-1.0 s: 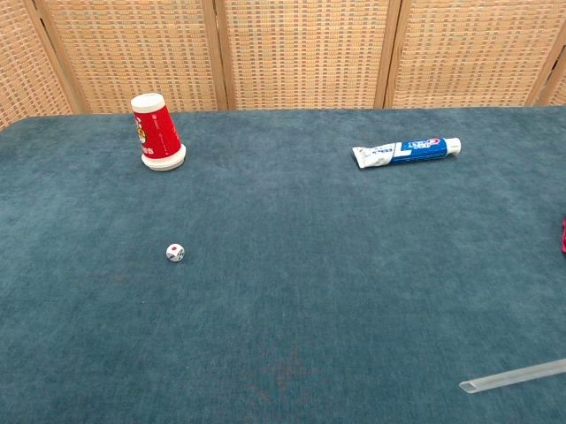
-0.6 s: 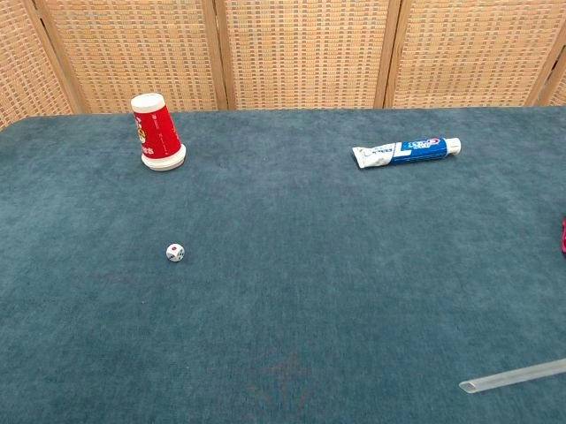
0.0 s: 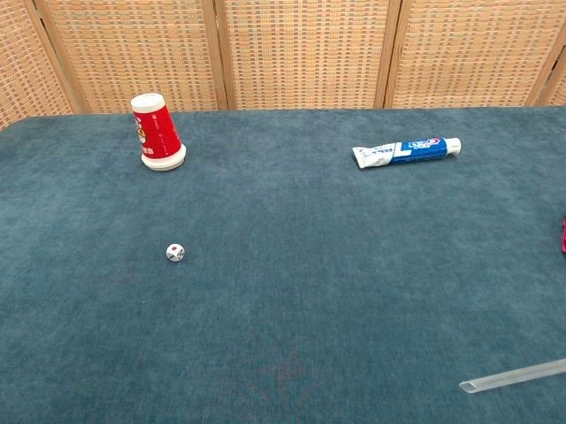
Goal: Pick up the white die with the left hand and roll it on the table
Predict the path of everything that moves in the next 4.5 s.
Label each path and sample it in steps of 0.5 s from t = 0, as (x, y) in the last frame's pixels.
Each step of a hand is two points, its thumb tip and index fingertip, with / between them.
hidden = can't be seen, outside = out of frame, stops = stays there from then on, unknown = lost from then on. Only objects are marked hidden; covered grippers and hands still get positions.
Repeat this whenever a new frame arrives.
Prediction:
white die: (175, 253) (175, 253) (175, 253) (175, 253) (174, 254) (171, 256) (174, 215) (197, 152) (234, 245) (244, 277)
five-fingered robot hand: outside outside (97, 236)/(125, 201) (141, 253)/(164, 227) (162, 263)/(178, 242) (169, 265)/(178, 251) (175, 225)/(183, 210) (197, 160)/(207, 148) (192, 164)/(223, 112) (139, 173)/(173, 91)

